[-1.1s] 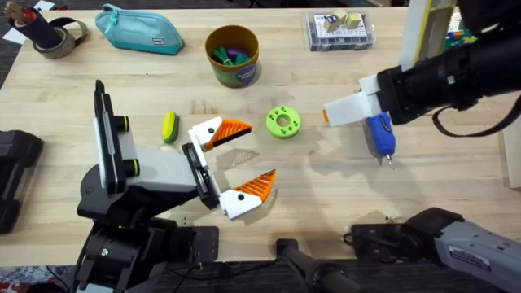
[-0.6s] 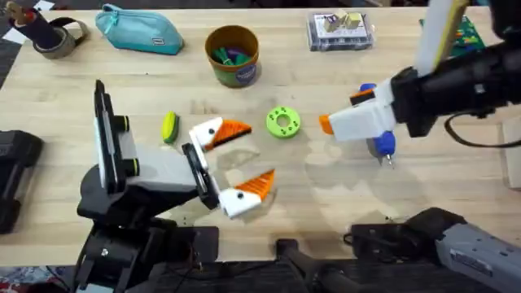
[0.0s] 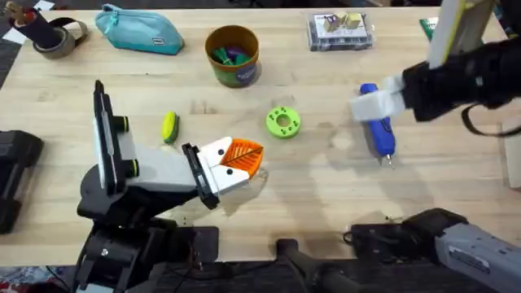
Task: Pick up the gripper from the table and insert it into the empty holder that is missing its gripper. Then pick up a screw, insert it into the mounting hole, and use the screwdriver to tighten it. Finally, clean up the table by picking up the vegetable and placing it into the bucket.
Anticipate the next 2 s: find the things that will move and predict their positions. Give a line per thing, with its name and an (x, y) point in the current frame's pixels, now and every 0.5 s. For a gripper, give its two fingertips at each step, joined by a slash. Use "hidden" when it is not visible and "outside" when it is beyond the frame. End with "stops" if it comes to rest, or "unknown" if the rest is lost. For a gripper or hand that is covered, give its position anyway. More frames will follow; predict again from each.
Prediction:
robot's right gripper: (352, 107)/(393, 90) (372, 94)/(411, 88) (358, 115)/(389, 108) (358, 115)/(388, 109) (373, 109)/(373, 109)

